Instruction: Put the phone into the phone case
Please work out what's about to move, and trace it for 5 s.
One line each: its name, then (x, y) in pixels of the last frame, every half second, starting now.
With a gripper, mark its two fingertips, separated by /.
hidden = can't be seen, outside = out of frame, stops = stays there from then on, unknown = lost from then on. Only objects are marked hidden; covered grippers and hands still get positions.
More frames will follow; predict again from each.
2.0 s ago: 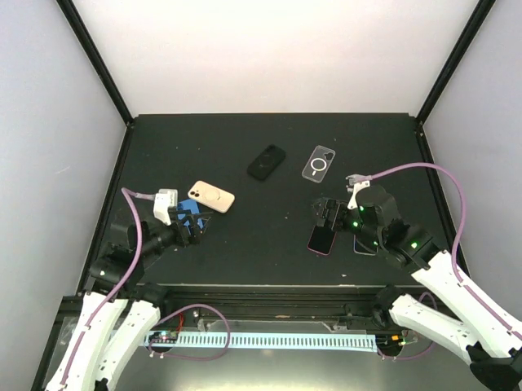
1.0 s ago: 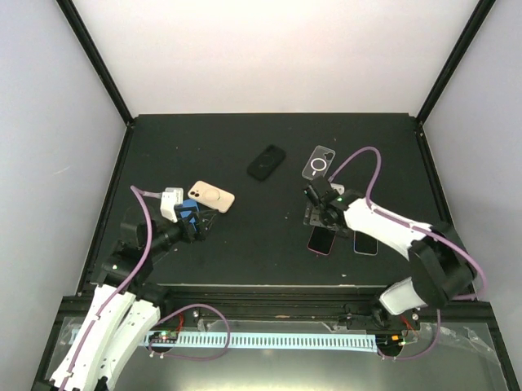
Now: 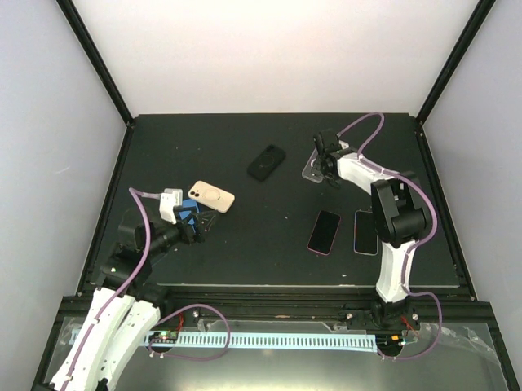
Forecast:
clear phone case with white ring: (319, 164) (318, 164) (310, 173) (294, 197) (277, 220) (269, 241) (268, 248) stops
left gripper: (219, 212)/(215, 218) (219, 212)/(215, 218) (220, 213)/(216, 218) (222, 215)/(218, 221) (224, 218)/(220, 223) (226, 220)/(221, 225) (227, 221)/(222, 225) (229, 226)/(225, 231) stops
right gripper: (319, 165)/(316, 174) (317, 166)/(315, 172) (310, 176)/(310, 181) (298, 201)/(298, 205) (285, 226)/(287, 230) (275, 249)/(277, 252) (274, 252)/(277, 258) (288, 239)/(295, 248) (302, 232)/(324, 242) (304, 227)/(334, 237) (305, 229)/(333, 234)

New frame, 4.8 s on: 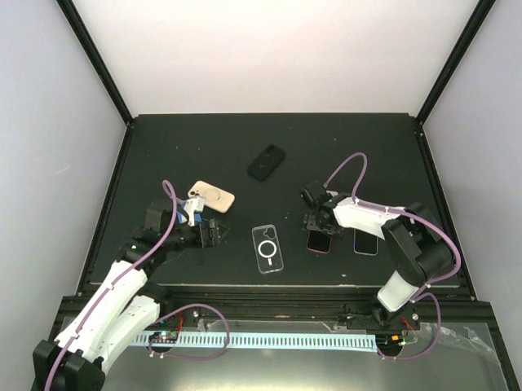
pink-edged phone: (321, 231) (316, 233) (304, 237) (285, 239) (270, 248) (261, 247) (263, 247) (264, 248) (263, 248) (263, 248) (259, 251)
left gripper: (231, 229)/(227, 234) (232, 230)/(228, 234) (230, 227)/(226, 232) (228, 229)/(224, 234) (227, 230)/(223, 235) (227, 230)/(223, 235) (227, 231)/(223, 236) (227, 232)/(223, 237) (231, 235)/(227, 240) (237, 239)/(233, 243) (244, 245)/(241, 247)
right gripper: (306, 227)/(334, 234) (302, 232)/(330, 235) (291, 239)/(317, 239) (272, 235)/(297, 236) (256, 245)/(280, 243) (249, 243)/(273, 240) (250, 242)/(275, 240) (251, 241)/(276, 239) (264, 240)/(276, 244) (274, 241)/(278, 248) (269, 241)/(272, 247)

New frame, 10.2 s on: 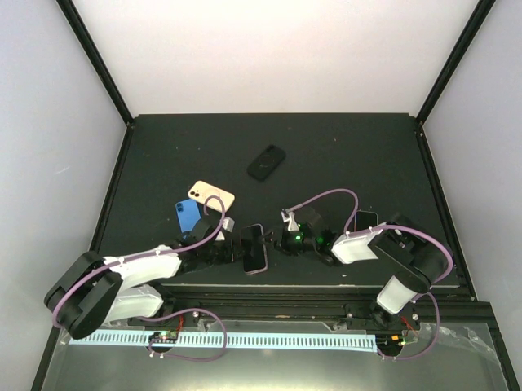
clear phone case with white ring: (254, 248) (252, 248) (253, 247) (252, 243) (249, 240) (248, 244) (249, 246) (249, 246) (249, 246) (249, 244) (248, 237)
pink-edged phone: (254, 248) (252, 248) (253, 247) (252, 243) (249, 240) (248, 244) (249, 246) (249, 246) (249, 246) (249, 244) (248, 237)
left gripper: (246, 253)/(244, 254) (246, 253)/(243, 254) (247, 250)/(243, 253) (246, 238)/(242, 242) (237, 227)/(233, 232) (234, 228)/(231, 232) (232, 227)/(230, 230) (232, 226)/(229, 229) (232, 225)/(229, 229) (235, 224)/(232, 228) (238, 232)/(234, 236)
right gripper: (261, 237)/(267, 244) (257, 239)/(264, 245) (253, 245)/(261, 248) (257, 242)/(261, 245) (255, 239)/(259, 241) (256, 243)/(260, 245) (257, 244)/(261, 246) (257, 244)/(261, 246) (257, 243)/(261, 246) (255, 241)/(259, 243) (253, 227)/(256, 230)

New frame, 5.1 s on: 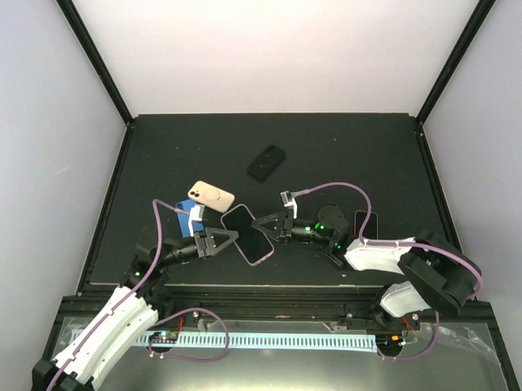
clear phone case with white ring: (247, 235) (246, 215) (247, 210) (248, 210) (253, 212) (262, 215) (295, 195) (301, 190) (304, 190) stops
pink-edged phone: (247, 235) (246, 215) (247, 210) (248, 210) (253, 212) (262, 215) (295, 195) (301, 190) (304, 190) stops
left gripper: (238, 234)/(235, 238) (239, 233)/(236, 239) (240, 231)/(237, 238) (242, 231)/(240, 237) (244, 231)/(241, 236) (245, 228)/(242, 234) (235, 223)/(230, 228) (229, 223)/(224, 229) (225, 225)/(221, 230) (223, 224)/(218, 231) (212, 211)/(207, 220)
right gripper: (252, 223)/(255, 226) (254, 205)/(257, 209) (254, 201)/(257, 205) (254, 201)/(257, 205) (257, 205)/(260, 209) (265, 210)/(269, 213) (298, 191)/(301, 195) (305, 186)/(309, 190) (311, 183)/(314, 188) (318, 181)/(321, 189) (325, 187)/(327, 196)

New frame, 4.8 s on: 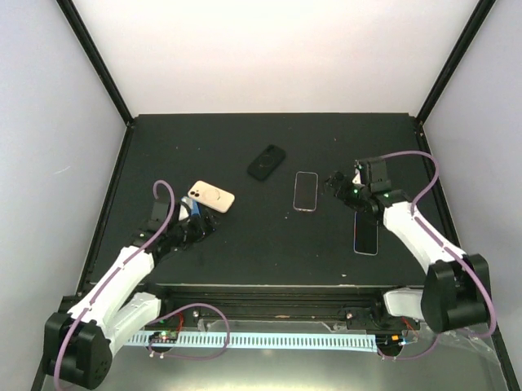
left gripper: (219, 220)/(214, 228) (205, 201)/(198, 211) (215, 199)/(194, 213) (218, 202)/(201, 221) (215, 203)/(204, 219) (211, 201)/(202, 215) (213, 188)/(196, 207) (224, 179)/(196, 202) (230, 175)/(197, 198) (232, 177)/(199, 198) (231, 185)/(201, 204)
right gripper: (325, 181)/(326, 189) (324, 195)/(327, 204) (319, 196)/(322, 205) (316, 197)/(320, 205) (316, 195)/(320, 203) (319, 195)/(322, 203) (320, 197)/(323, 205) (319, 199)/(322, 207) (317, 198)/(320, 206) stops

